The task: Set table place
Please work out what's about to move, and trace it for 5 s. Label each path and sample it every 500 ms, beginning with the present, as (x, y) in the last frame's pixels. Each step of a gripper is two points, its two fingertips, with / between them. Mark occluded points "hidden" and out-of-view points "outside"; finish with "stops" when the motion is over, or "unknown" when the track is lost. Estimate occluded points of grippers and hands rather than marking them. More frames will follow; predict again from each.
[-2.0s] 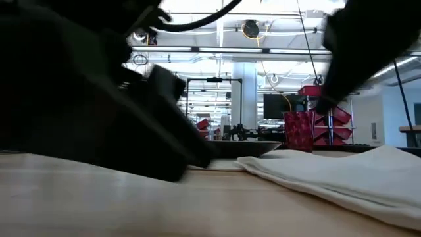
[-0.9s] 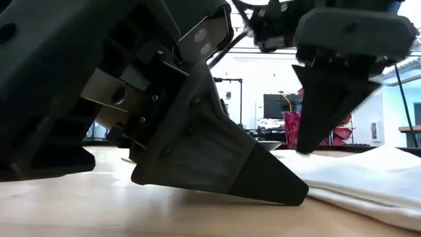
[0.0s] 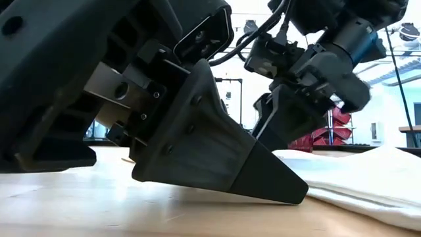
white cloth napkin: (362, 179) (361, 179) (357, 178) (356, 178) (355, 178) (354, 177) stops
robot's left gripper: (290, 195)/(300, 205) (289, 197)/(299, 207) (289, 198)/(299, 208) (289, 198)/(299, 209) (289, 198)/(299, 208) (289, 198)/(299, 209) (289, 198)/(299, 209) (289, 198)/(299, 209) (289, 199)/(299, 209) (290, 199)/(299, 209) (288, 178)/(296, 184)
robot's right gripper: (251, 156)/(246, 155) (256, 161)/(248, 160) (248, 169)/(244, 168) (245, 158)/(244, 158) (246, 158)/(242, 158) (245, 156)/(241, 156) (240, 151)/(239, 151) (232, 142)/(232, 142) (233, 147)/(233, 147) (240, 147)/(235, 148) (294, 80)/(283, 93)

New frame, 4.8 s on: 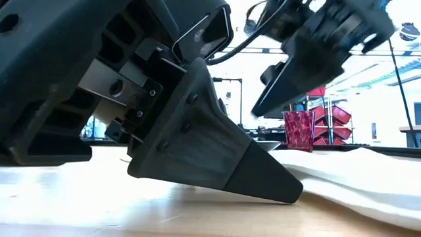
robot's left gripper: (289, 188)/(298, 196) (272, 122)/(271, 115) (349, 113)/(374, 102) (359, 163)/(391, 166) (308, 100)/(322, 95) (291, 109)/(305, 105) (292, 106)/(307, 99) (291, 107)/(306, 101) (294, 101)/(310, 92) (324, 63)/(349, 41) (304, 151)/(322, 151)
robot's right gripper: (265, 107)/(256, 113) (373, 100)/(350, 118) outside outside outside outside outside outside outside outside (395, 171)/(402, 167)

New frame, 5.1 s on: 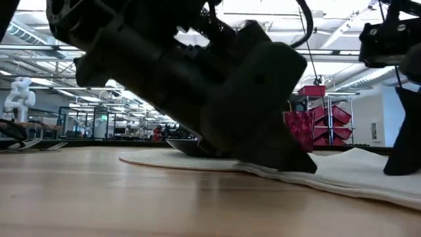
white cloth napkin: (349, 173) (347, 179) (346, 181) (344, 182) (339, 185) (333, 187) (332, 188) (329, 188) (326, 188) stops
robot's left gripper: (299, 167)/(316, 170) (319, 167)/(344, 163) (334, 9)/outside (321, 146)/(338, 141) (301, 175)/(316, 176) (305, 110)/(320, 103) (314, 149)/(332, 146) (293, 174)/(309, 177) (291, 175)/(306, 178) (311, 92)/(323, 80) (286, 125)/(296, 118)
robot's right gripper: (392, 176)/(399, 171) outside outside outside outside outside outside (415, 176)/(404, 167) (419, 188)/(405, 175) outside outside

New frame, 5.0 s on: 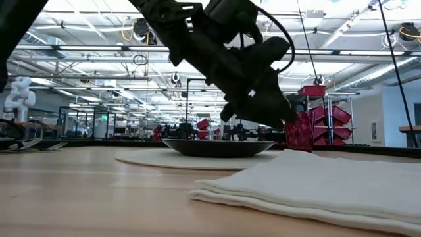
white cloth napkin: (325, 188) (325, 188) (332, 185) (339, 182) (341, 181) (342, 176) (342, 170) (342, 170) (343, 164) (344, 149) (345, 136)
robot's left gripper: (286, 125)/(296, 118) (288, 144)/(297, 138) (287, 145)/(296, 138) (281, 130)/(288, 125) (282, 149)/(290, 140) (292, 139)/(297, 132) (294, 143)/(298, 141) (278, 155)/(277, 155) (279, 148)/(279, 148) (268, 99)/(268, 99) (269, 87)/(269, 87)

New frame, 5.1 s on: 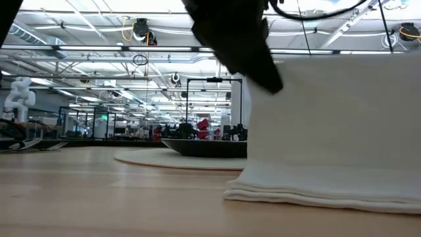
white cloth napkin: (346, 136) (347, 149) (352, 166) (350, 185) (350, 201) (348, 203) (258, 195) (162, 182) (99, 170) (99, 170) (88, 170)
robot's left gripper: (278, 87)/(278, 87) (276, 115)/(276, 115) (275, 137)/(275, 137) (264, 90)/(243, 54) (327, 118)/(328, 105) (323, 205)/(326, 205) (193, 212)/(178, 214) (78, 177)/(53, 184) (40, 122)/(14, 129) outside (15, 147)/outside
robot's right gripper: outside outside outside outside outside outside outside outside/(398, 47) (243, 75)/(254, 87) (191, 128)/(210, 124) (201, 156)/(216, 145)

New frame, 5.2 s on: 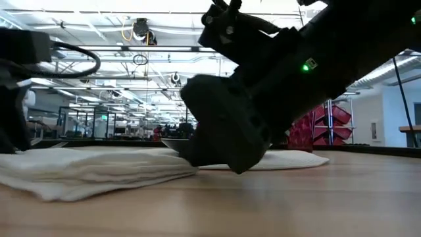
white cloth napkin: (80, 170) (54, 169) (52, 168) (50, 164) (49, 158) (47, 153) stops
robot's left gripper: (26, 151)/(14, 160) (55, 129)/(48, 137) (75, 114)/(77, 110) (36, 150)/(25, 160) (59, 118)/(52, 123) (67, 134)/(65, 136) (61, 153)/(61, 157) (64, 139)/(63, 142) (35, 129)/(37, 132) (29, 134)/(29, 134) (58, 123)/(59, 124)
robot's right gripper: (185, 163)/(203, 152) (128, 108)/(156, 105) outside outside/(190, 13) outside/(187, 12) outside/(186, 8) outside/(185, 12) outside/(185, 12) outside/(190, 2) outside/(182, 12) outside/(182, 11)

